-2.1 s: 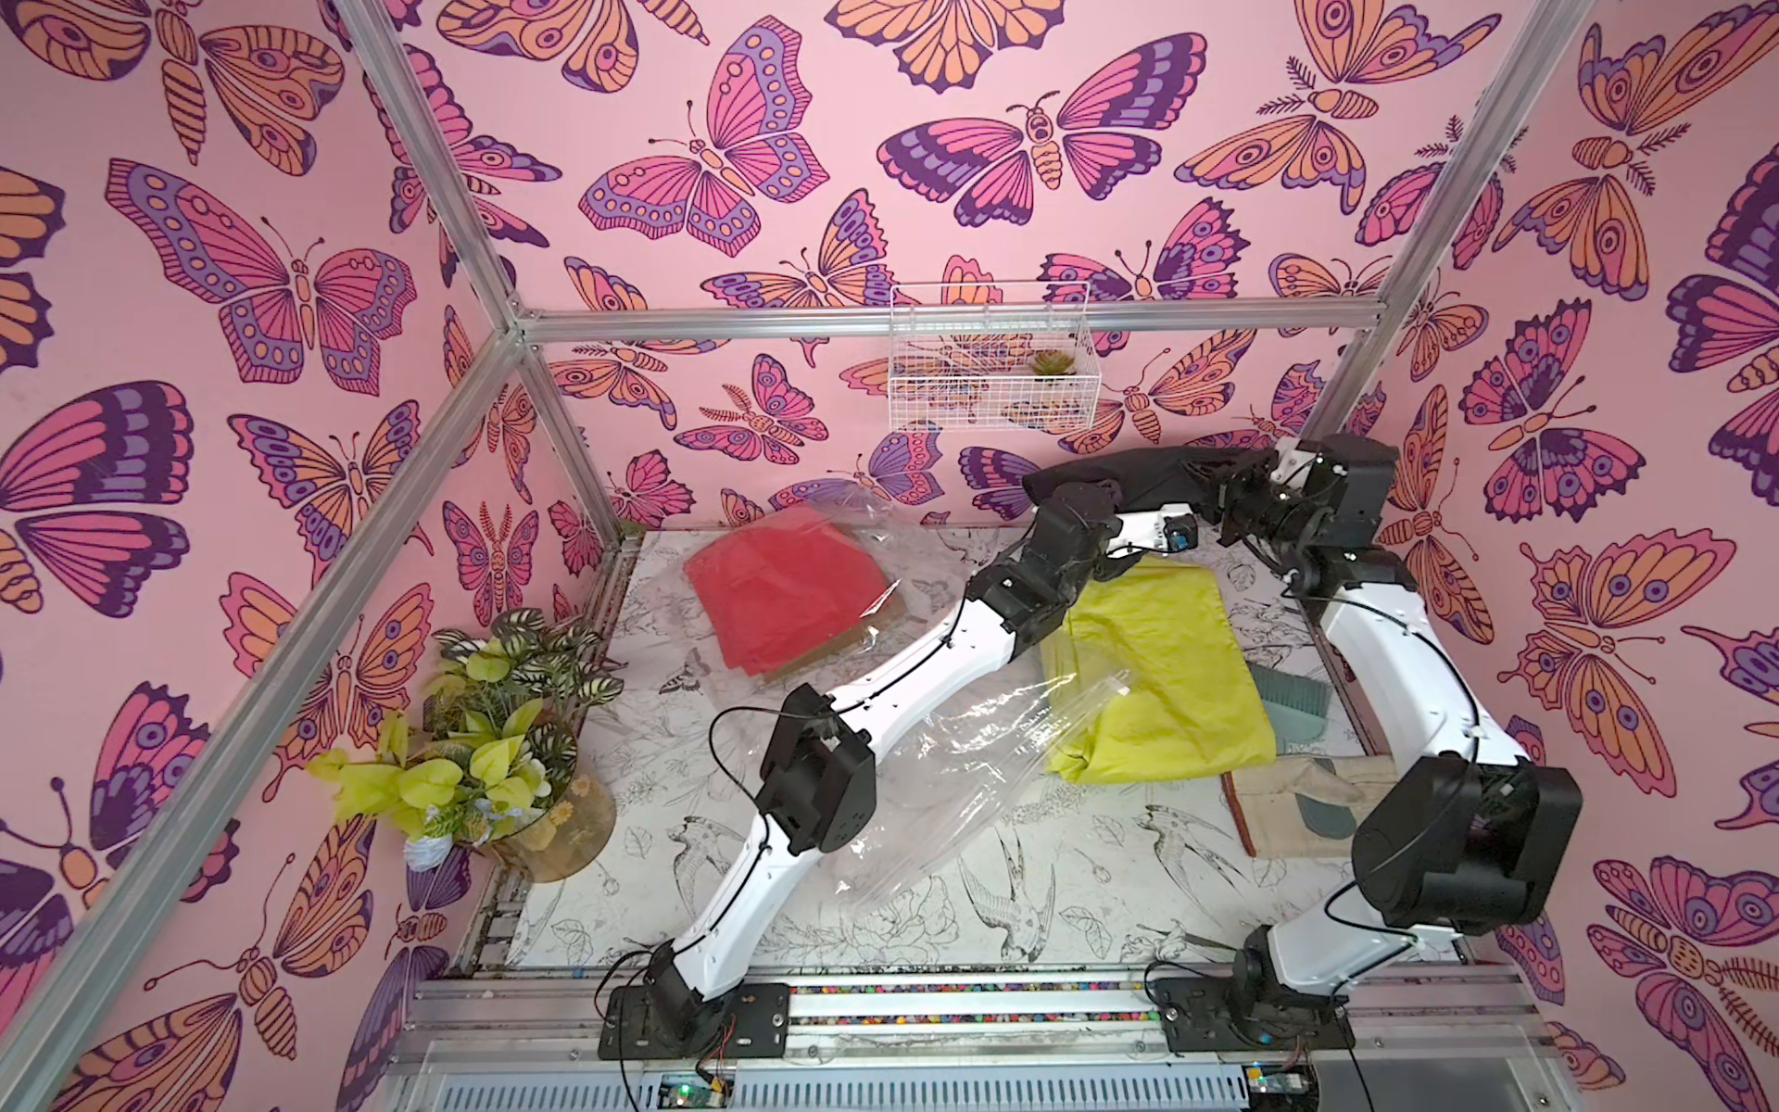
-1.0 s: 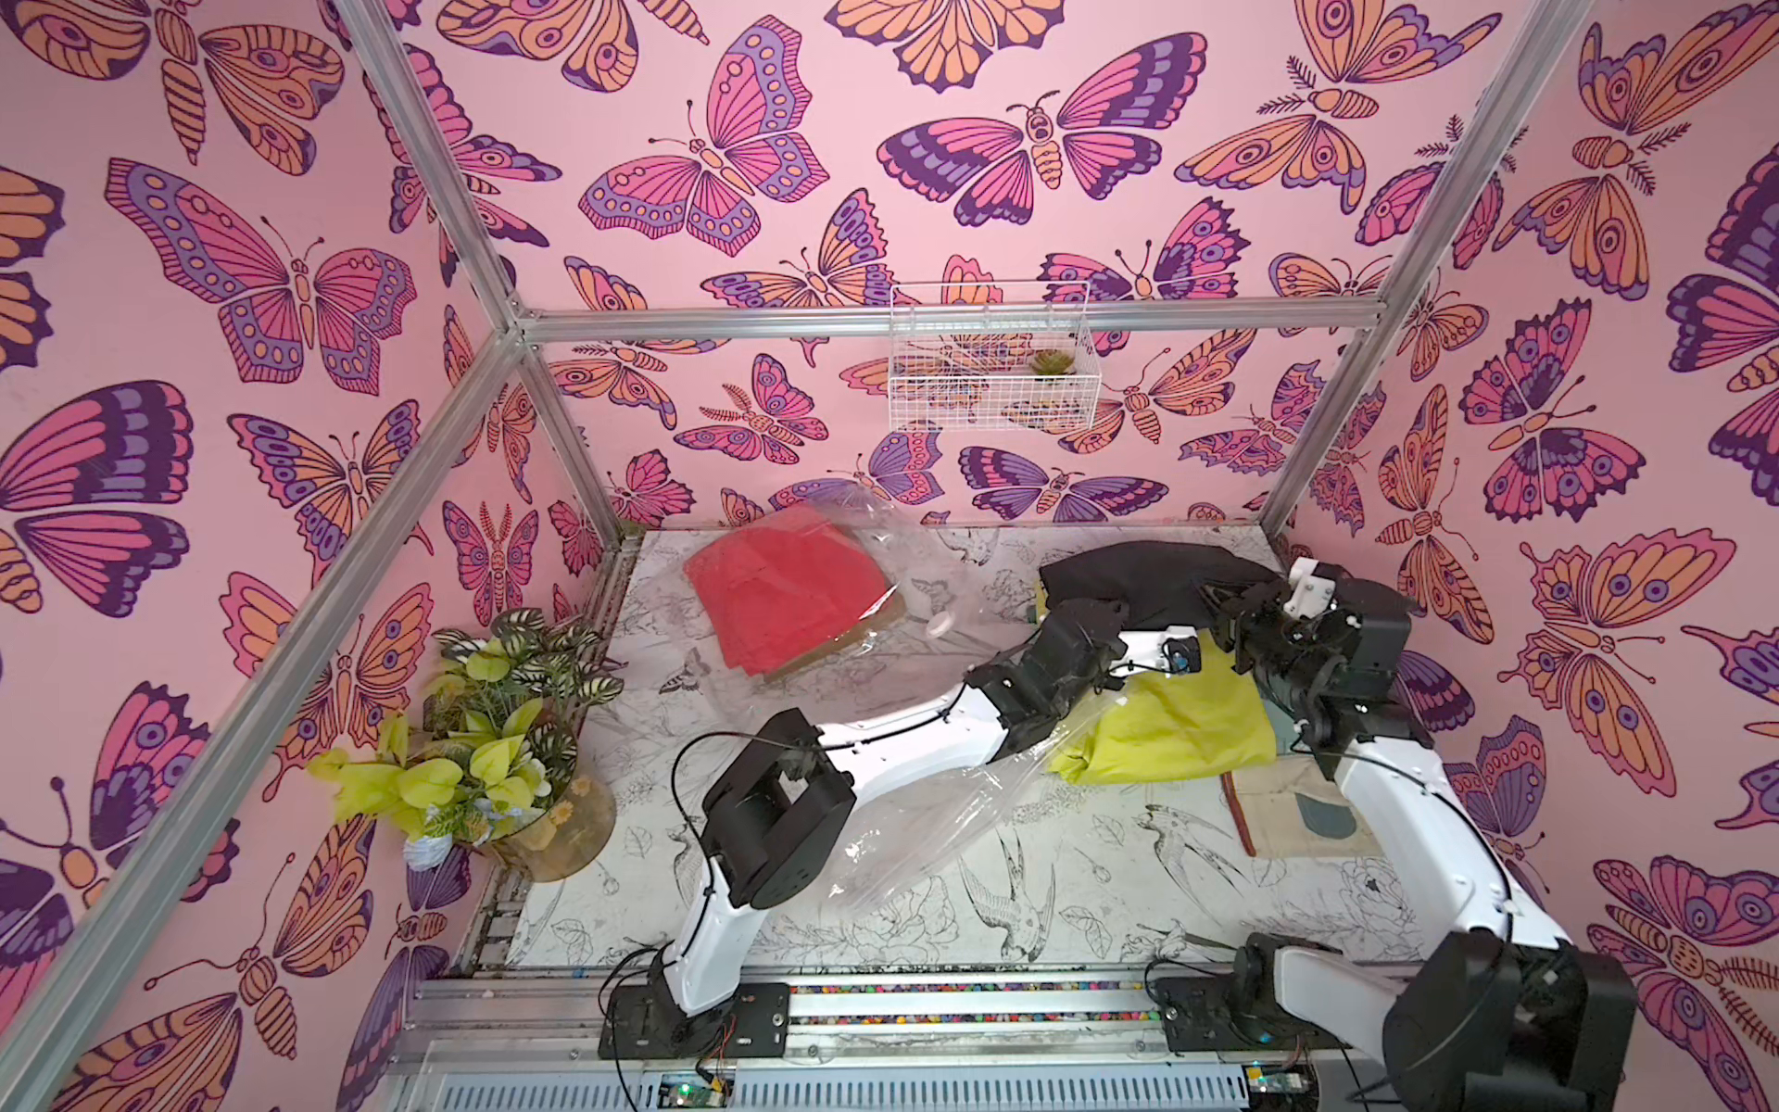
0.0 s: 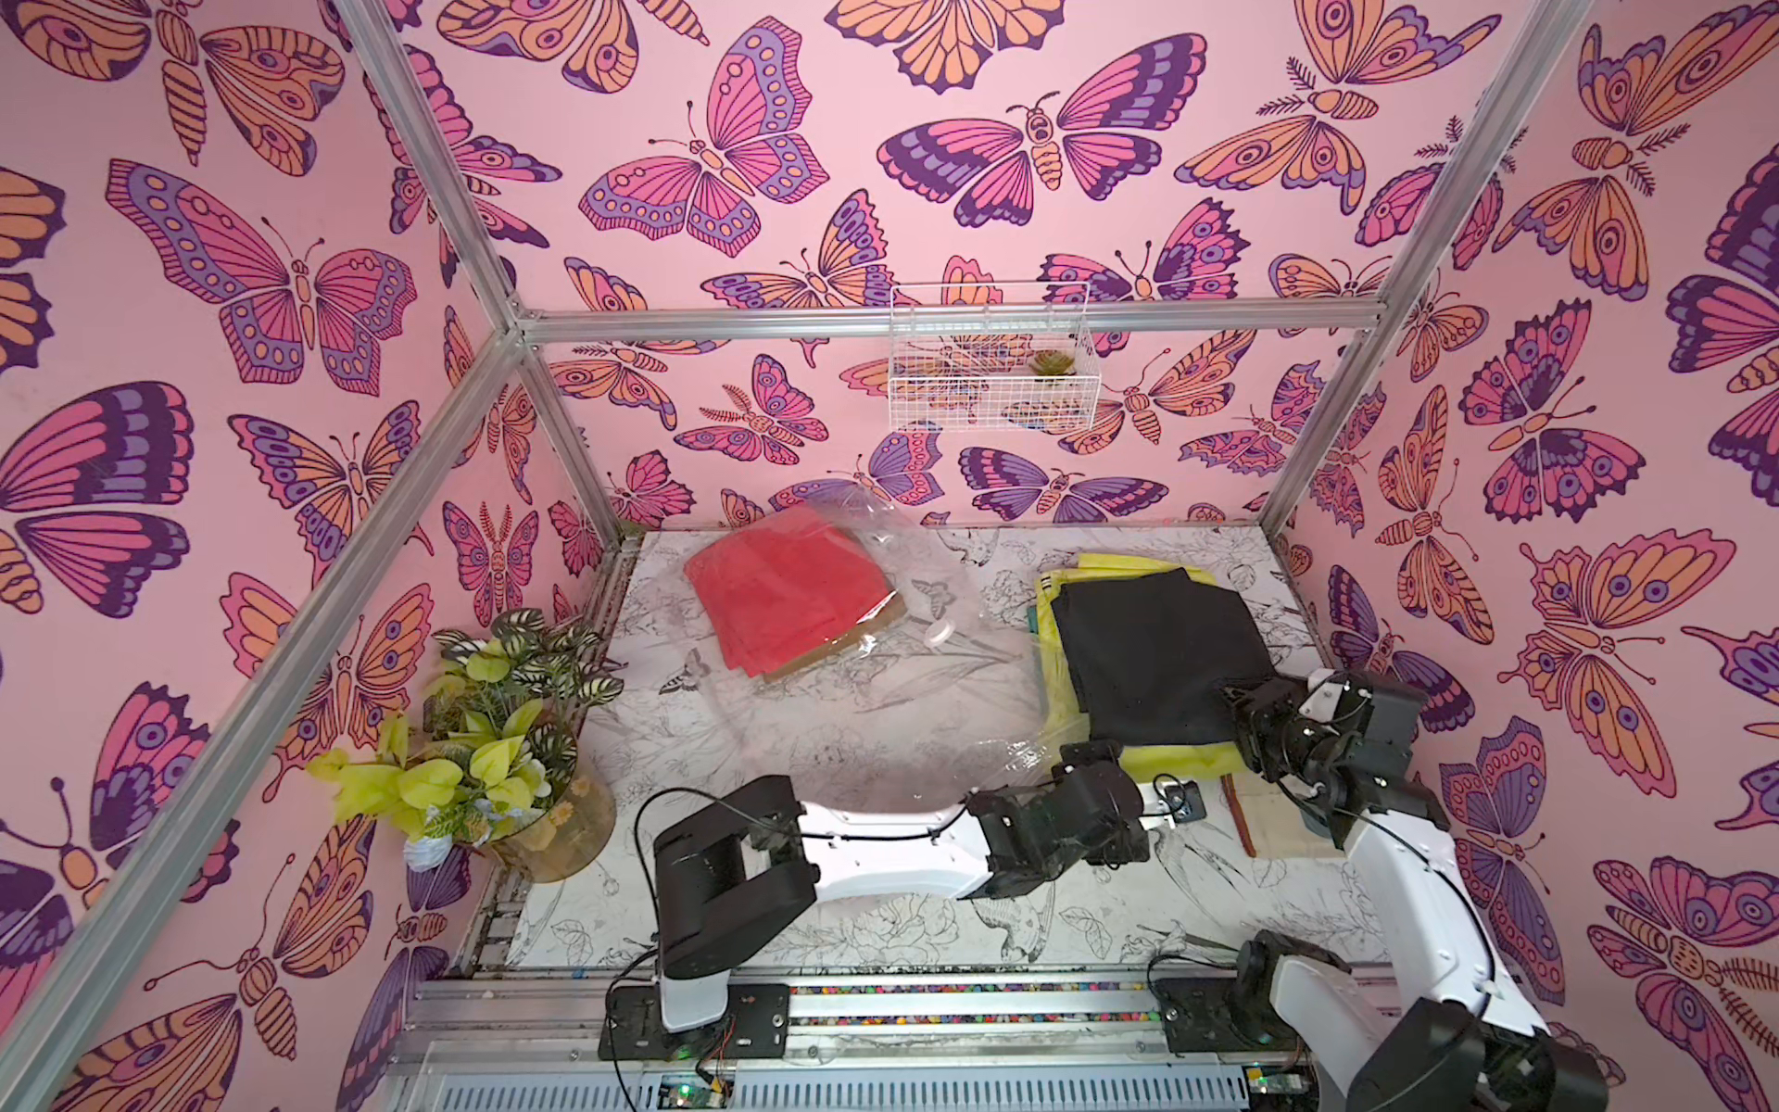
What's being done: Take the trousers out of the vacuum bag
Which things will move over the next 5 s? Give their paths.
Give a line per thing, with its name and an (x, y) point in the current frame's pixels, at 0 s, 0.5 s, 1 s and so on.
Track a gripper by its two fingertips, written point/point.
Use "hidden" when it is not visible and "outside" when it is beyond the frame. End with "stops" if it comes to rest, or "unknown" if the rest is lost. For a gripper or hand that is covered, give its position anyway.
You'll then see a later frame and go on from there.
robot's left gripper: (1122, 744)/(1144, 815) (1084, 715)/(1145, 783) (1128, 634)/(1193, 665) (1108, 662)/(1166, 679) (1084, 681)/(1130, 691) (1092, 673)/(1094, 673) (1055, 677)/(1057, 677) (1008, 660)/(1055, 658) (942, 722)/(1003, 745) (920, 769)/(983, 813) (904, 795)/(961, 840)
robot's right gripper: (1216, 685)/(1224, 716) (1249, 730)/(1290, 797) (1254, 690)/(1304, 747) (1249, 681)/(1305, 733) (1247, 680)/(1303, 732) (1236, 663)/(1286, 711) (1185, 638)/(1241, 675) (1128, 637)/(1194, 652) (1126, 622)/(1194, 627) (1112, 628)/(1182, 634) (1101, 704)/(1164, 713)

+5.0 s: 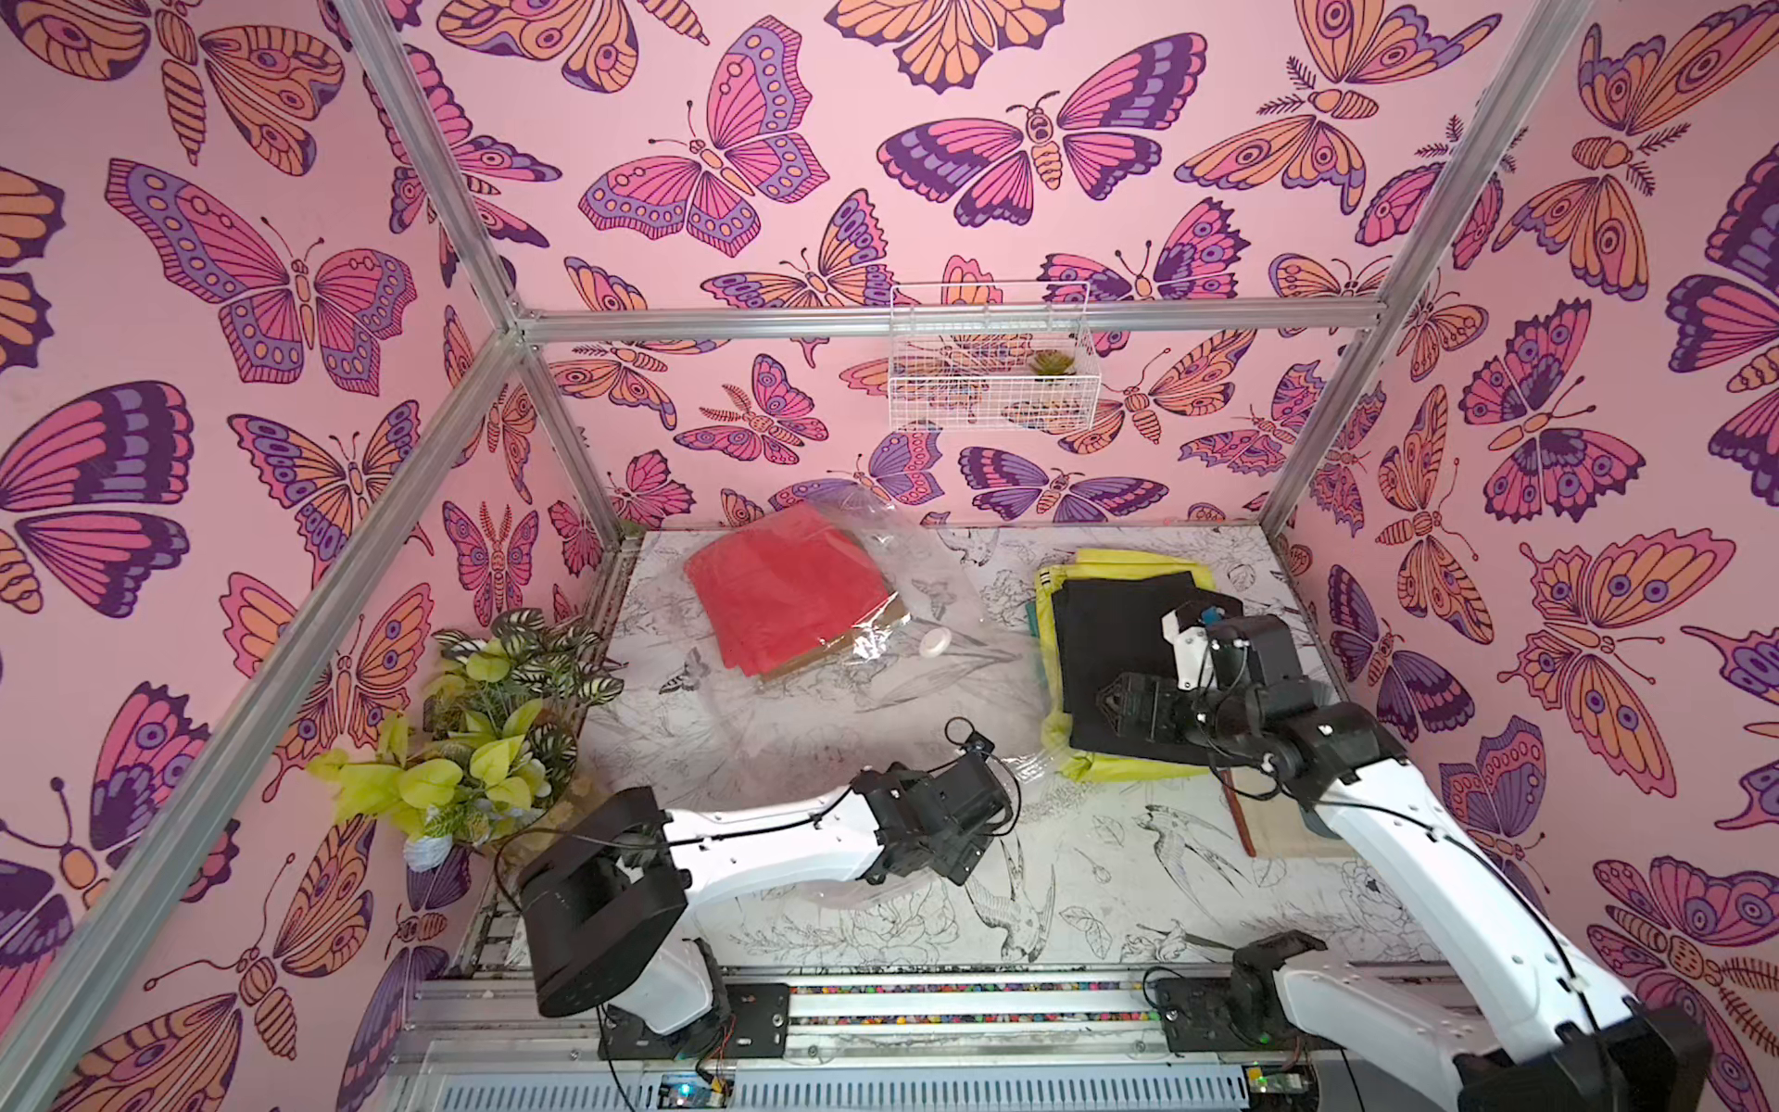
clear plastic vacuum bag: (878, 701) (876, 701) (865, 695) (862, 683) (860, 670) (859, 662) stops
robot's left gripper: (906, 790)/(966, 836) (907, 808)/(937, 831) (925, 777)/(927, 777) (937, 743)/(938, 743) (961, 708)/(962, 708) (952, 679)/(952, 679) (925, 681)/(925, 681) (916, 717)/(917, 717) (905, 723)/(906, 723) stops
robot's right gripper: (1099, 699)/(1164, 707) (1094, 748)/(1151, 754) (1039, 818)/(1078, 814) (955, 841)/(982, 832) (896, 816)/(914, 812) (876, 754)/(892, 761) (835, 666)/(847, 680) (825, 638)/(838, 656) (818, 626)/(831, 644) (821, 624)/(828, 636) (817, 617)/(823, 626)

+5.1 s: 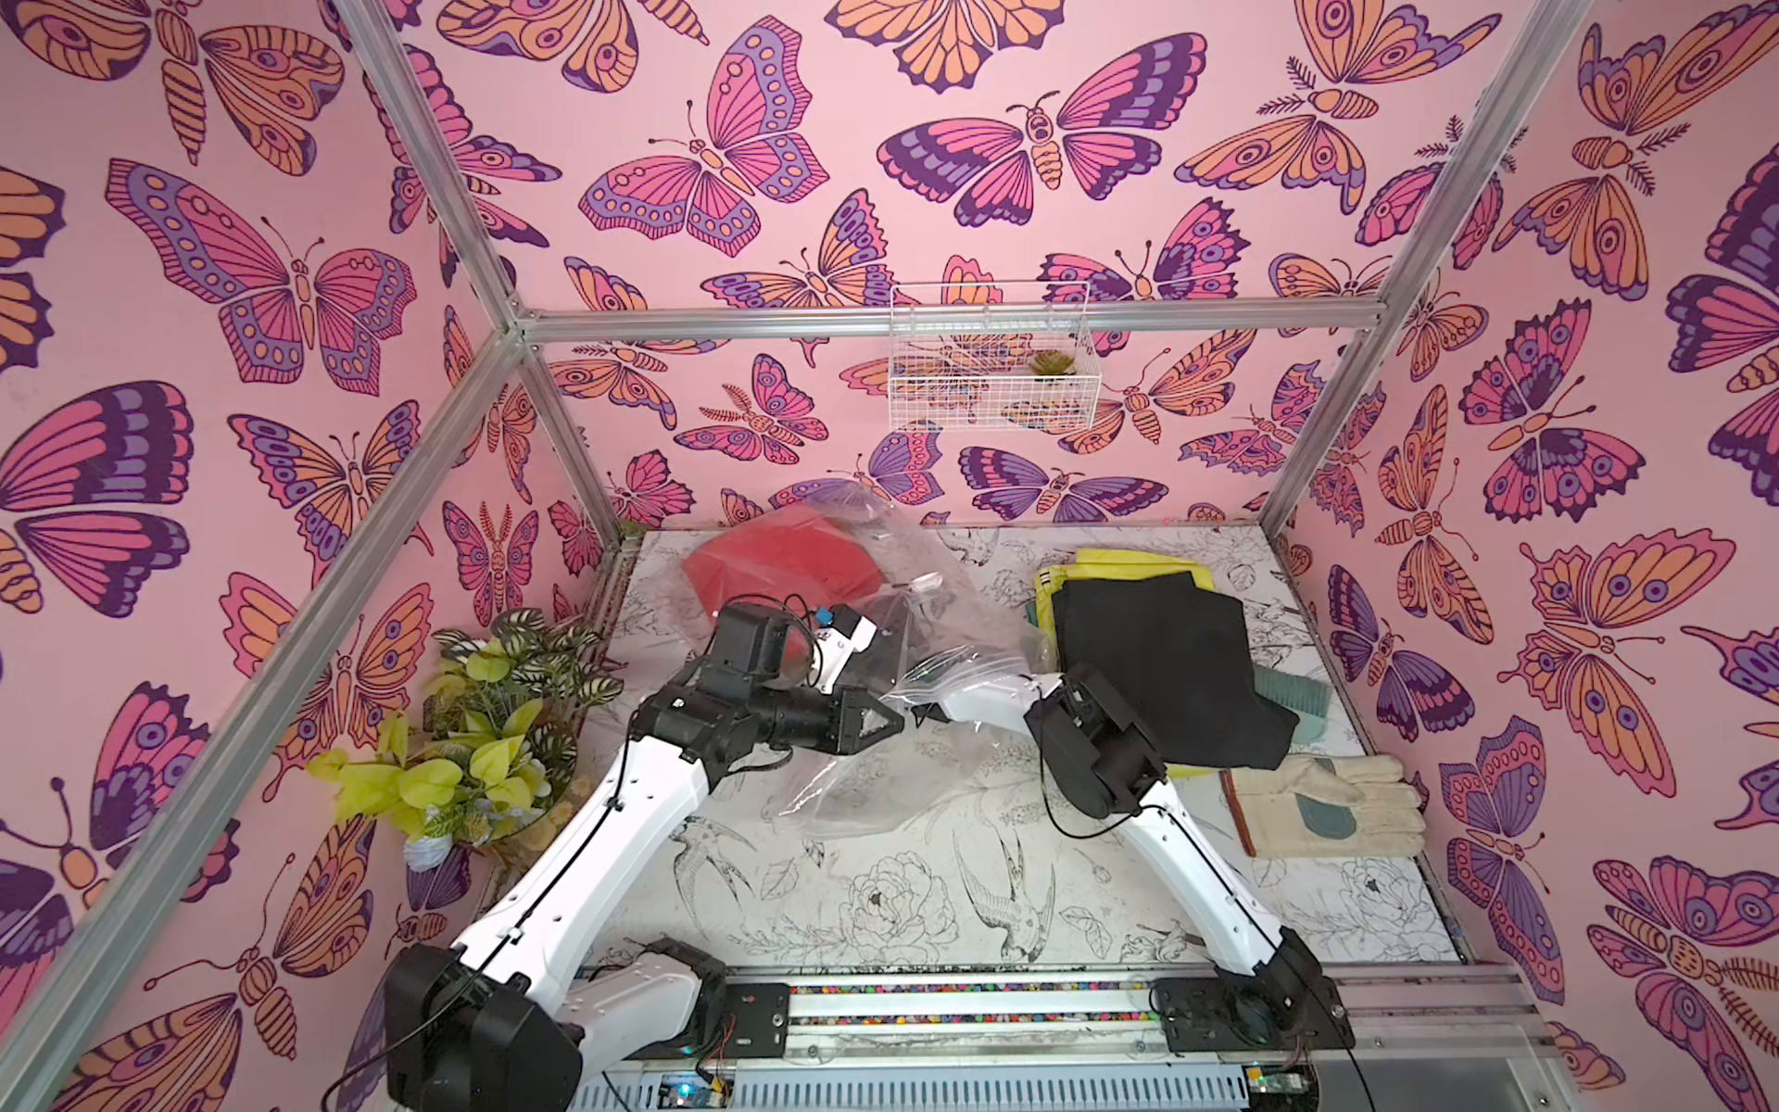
robot's right gripper: (817, 617)/(823, 626) (817, 617)/(819, 620) (818, 607)/(829, 621) (806, 588)/(815, 600) (817, 611)/(830, 628) (812, 595)/(823, 610) (814, 598)/(827, 617) (815, 601)/(820, 610) (807, 587)/(810, 591) (797, 574)/(799, 579) (810, 607)/(812, 611)

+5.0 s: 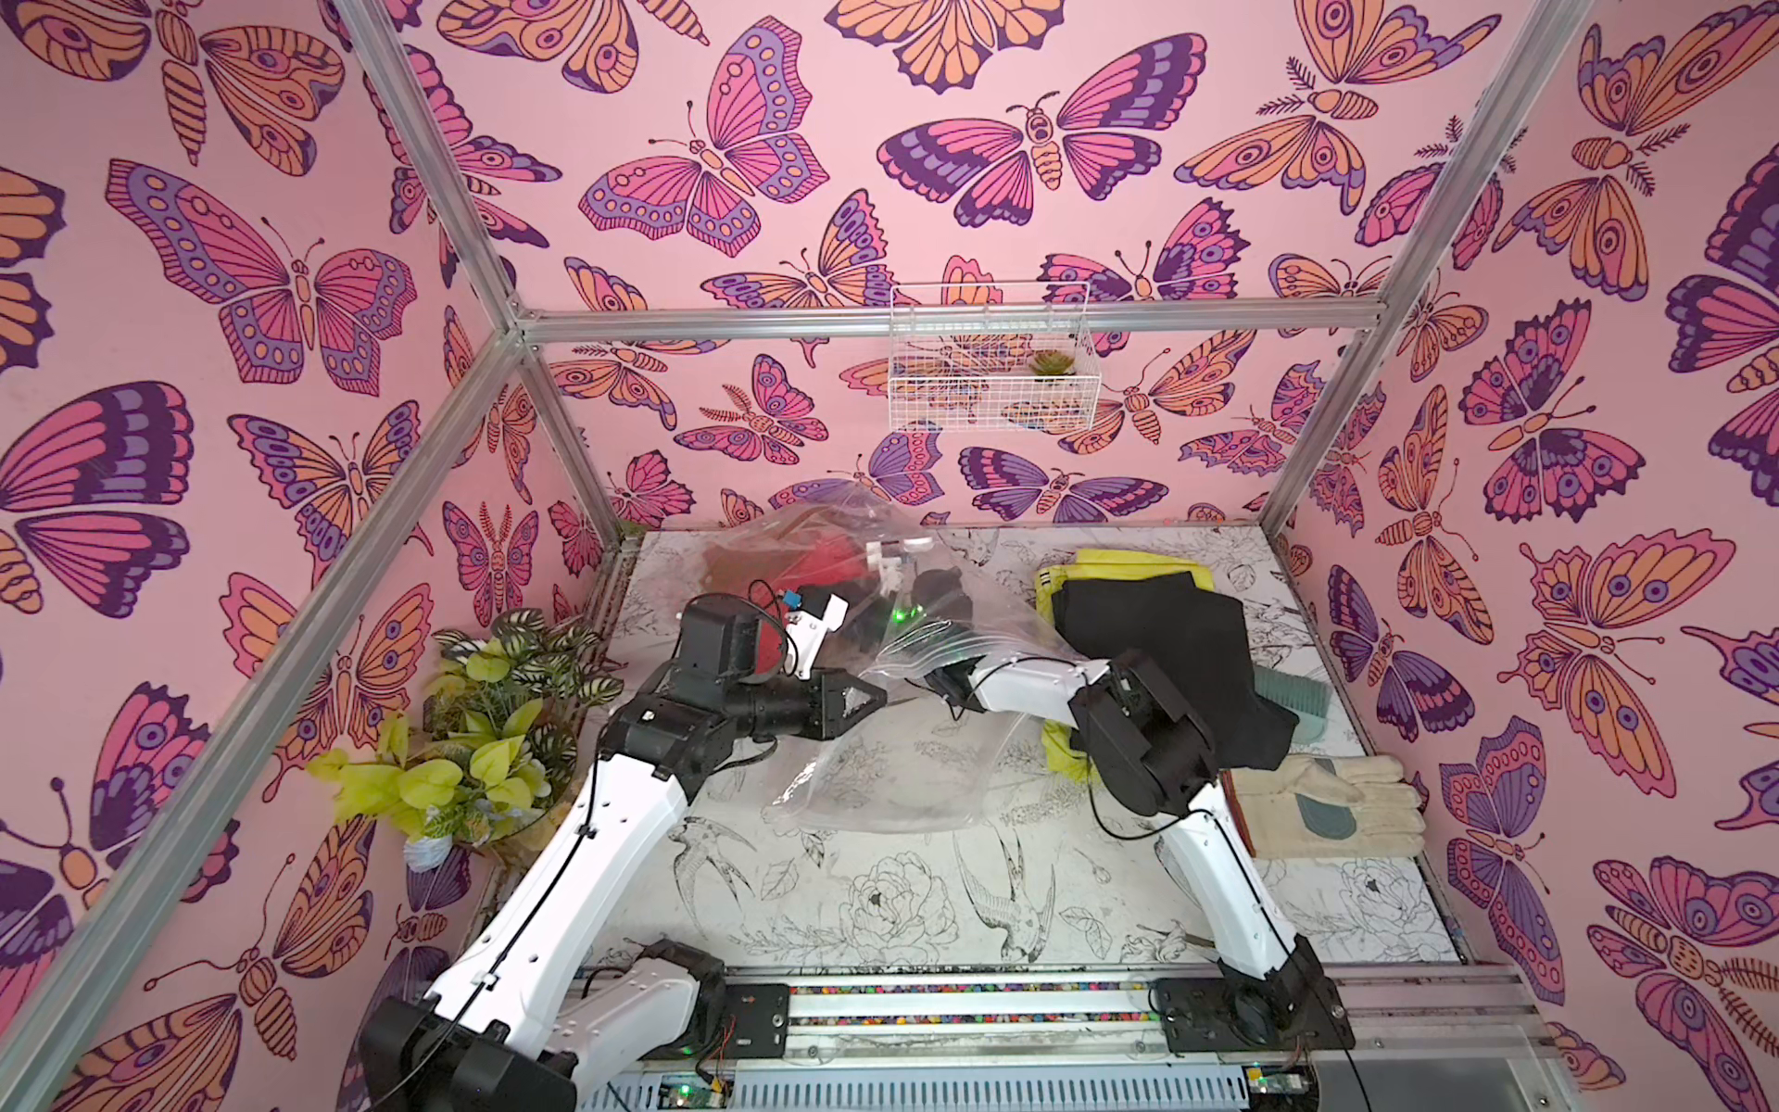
red folded trousers: (809, 612) (828, 666) (842, 686) (843, 688) (848, 693) (856, 702) (864, 711) (907, 757) (952, 796) (1006, 816) (1017, 793)
clear plastic vacuum bag: (851, 659) (859, 662) (856, 670) (855, 671) (854, 674) (856, 676) (859, 678) (862, 682) stops
robot's right gripper: (801, 594)/(802, 598) (857, 672)/(860, 676) (892, 715)/(918, 740) (881, 703)/(901, 730) (866, 688)/(881, 715) (866, 696)/(869, 700) (896, 702)/(901, 707) (923, 739)/(929, 741) (985, 765)/(993, 766) (1026, 783)/(1033, 781) (1046, 762)/(1053, 758)

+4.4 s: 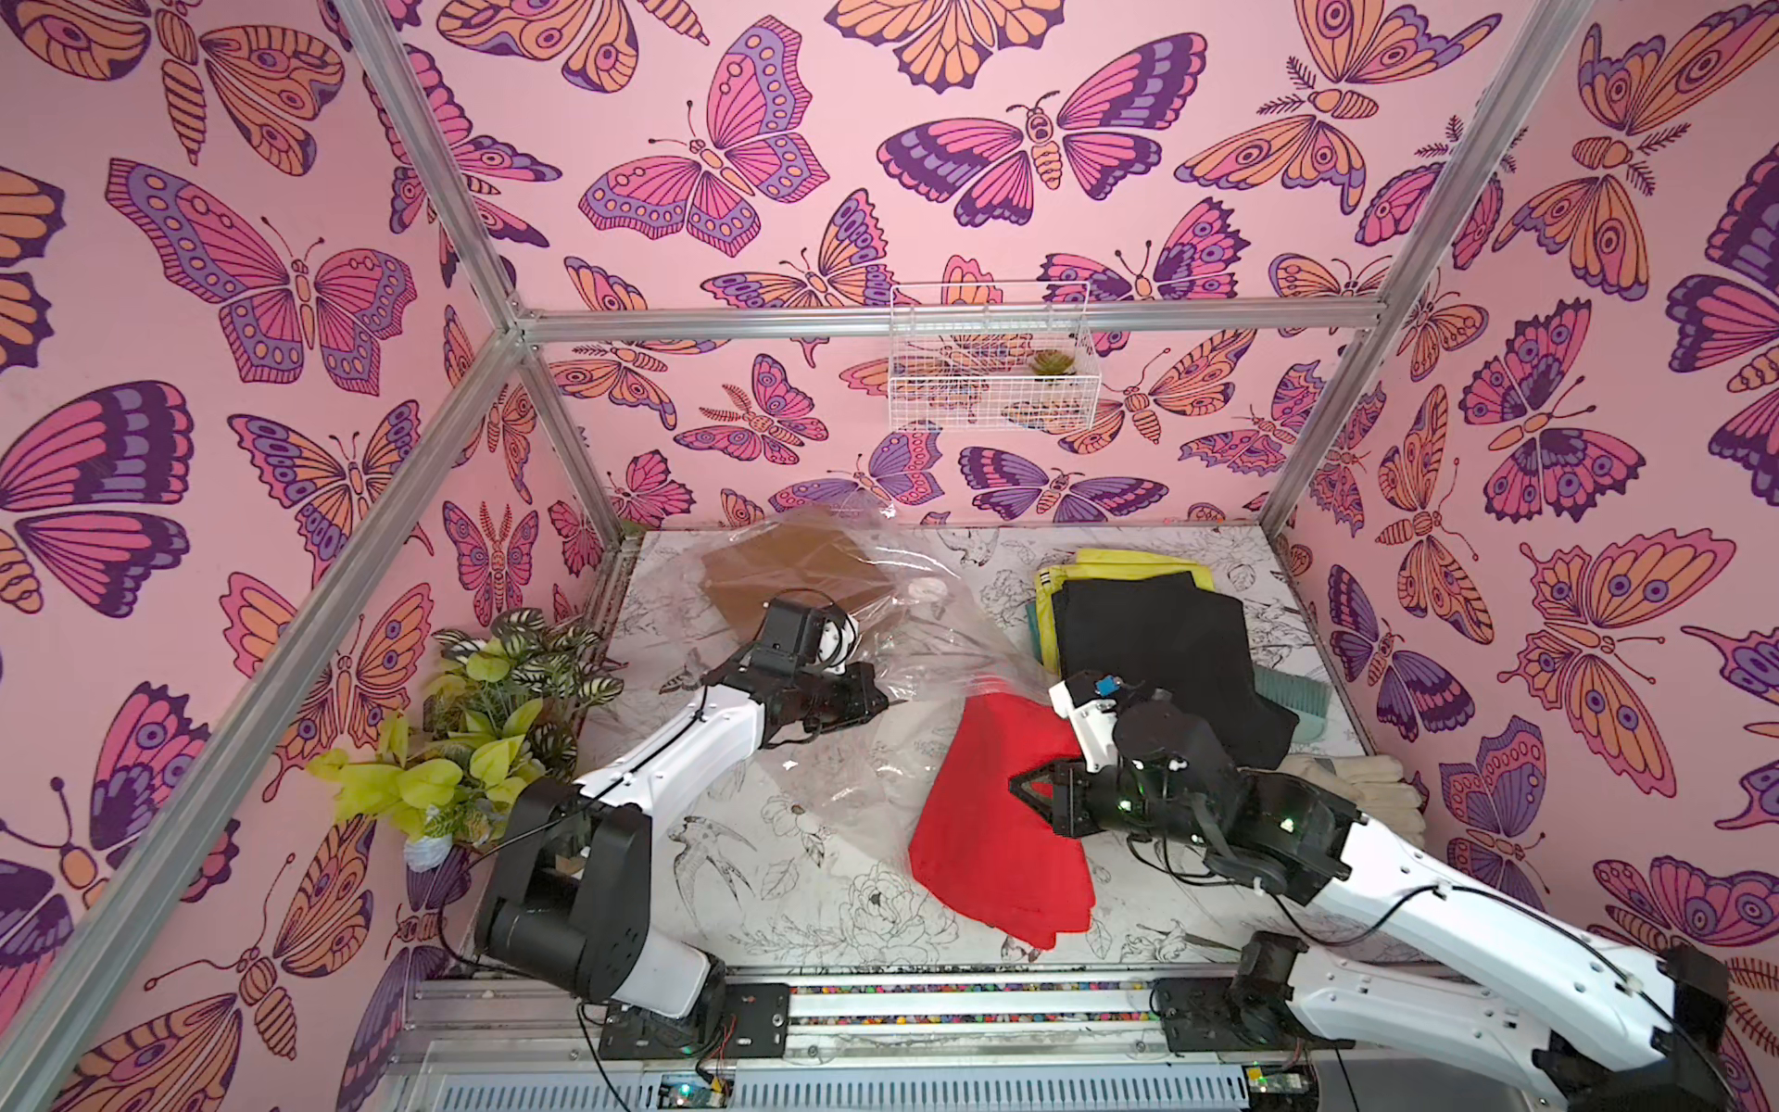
red folded trousers: (1004, 820) (1015, 797) (1022, 761) (1034, 659) (1084, 547) (1086, 587) (1089, 599) (1087, 597) (1085, 594) (1086, 594) (1100, 608)
robot's left gripper: (885, 703)/(886, 702) (887, 705)/(888, 705) (891, 712)/(891, 712) (890, 727)/(891, 727) (876, 726)/(900, 722) (879, 676)/(943, 686) (930, 644)/(1004, 676) (1001, 633)/(1075, 673) (1016, 629)/(1088, 663) (1043, 640)/(1048, 642) (1027, 658)/(1036, 662)
robot's right gripper: (1011, 785)/(1019, 784) (1046, 778)/(1053, 774) (1030, 711)/(1037, 709) (1057, 594)/(1062, 596) (1103, 492)/(1107, 497) (1116, 532)/(1122, 539) (1086, 556)/(1094, 564) (1078, 554)/(1085, 561) (1079, 552)/(1086, 561) (1081, 563)/(1087, 571) (1106, 578)/(1127, 614)

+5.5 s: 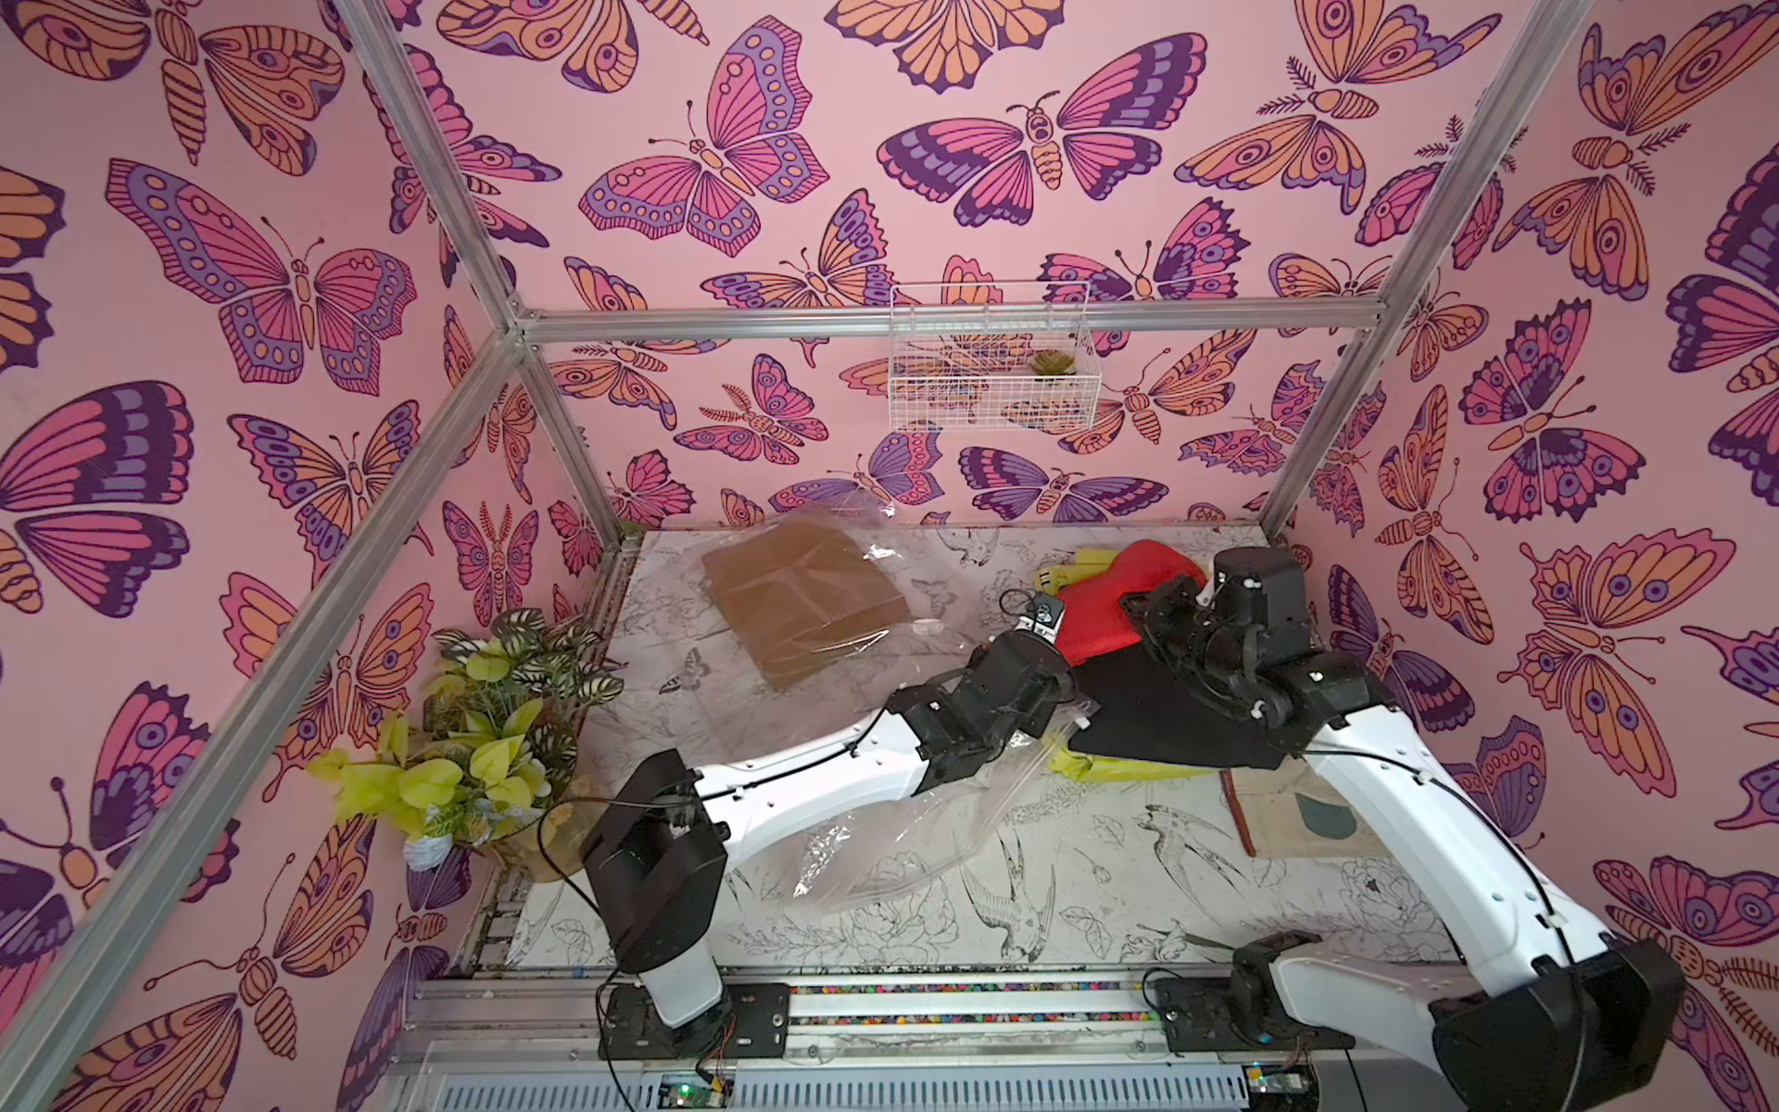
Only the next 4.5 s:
red folded trousers: (1120, 603) (1139, 546) (1156, 491) (1162, 494) (1154, 560) (1143, 611) (1140, 648) (1145, 667) stops
robot's left gripper: (1028, 659)/(1037, 663) (1055, 591)/(1065, 596) (1074, 532)/(1082, 537) (1081, 525)/(1089, 530) (1089, 594)/(1096, 599) (1080, 668)/(1092, 680) (1031, 681)/(1083, 727) (1071, 628)/(1130, 664) (1085, 625)/(1111, 634) (1099, 613)/(1118, 618)
robot's right gripper: (1125, 601)/(1128, 606) (1140, 520)/(1146, 530) (1163, 471)/(1168, 479) (1174, 485)/(1179, 493) (1183, 570)/(1187, 578) (1175, 661)/(1181, 669) (1191, 697)/(1208, 721) (1234, 727)/(1280, 784) (1236, 642)/(1286, 689) (1166, 587)/(1227, 611)

